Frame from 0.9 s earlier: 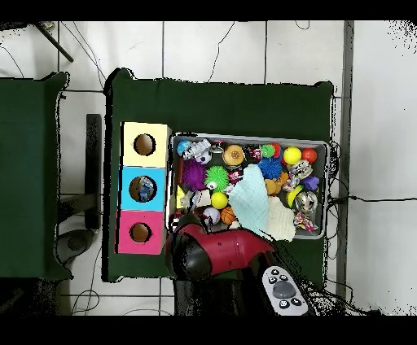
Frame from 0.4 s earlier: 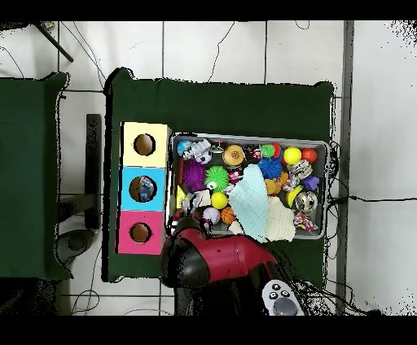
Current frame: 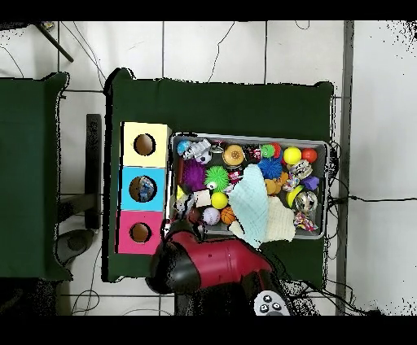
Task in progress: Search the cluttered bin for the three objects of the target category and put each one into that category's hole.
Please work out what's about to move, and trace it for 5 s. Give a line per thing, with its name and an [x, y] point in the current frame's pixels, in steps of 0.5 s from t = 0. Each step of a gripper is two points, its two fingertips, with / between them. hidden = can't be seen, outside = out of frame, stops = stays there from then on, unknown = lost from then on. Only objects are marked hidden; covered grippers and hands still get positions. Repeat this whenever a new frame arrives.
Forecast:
clear plastic bag of small items: [182, 206] [173, 212] [164, 215] [162, 217] [158, 220] [153, 222] [147, 225] [143, 226] [143, 224] [144, 221] [144, 214]
gripper: [185, 215]/[185, 215] [174, 222]/[174, 222] [165, 223]/[165, 223] [163, 225]/[163, 225] [160, 228]/[160, 228] [153, 231]/[153, 231] [148, 233]/[148, 233] [145, 233]/[145, 233] [143, 231]/[143, 231] [145, 231]/[145, 231] [144, 223]/[144, 223]

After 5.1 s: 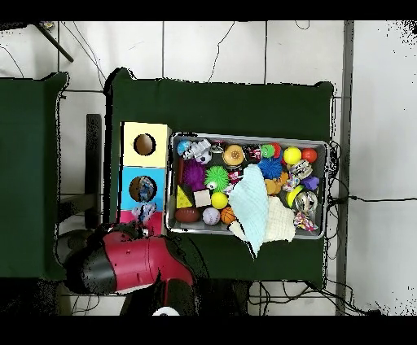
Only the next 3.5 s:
clear plastic bag of small items: [143, 213] [141, 207] [138, 203] [137, 200] [121, 187] hidden hidden hidden
gripper: [143, 221]/[143, 221] [139, 216]/[139, 216] [137, 212]/[137, 212] [137, 214]/[144, 214] [134, 214]/[148, 214] [134, 214]/[148, 214] [134, 214]/[148, 214] [145, 212]/[159, 213]

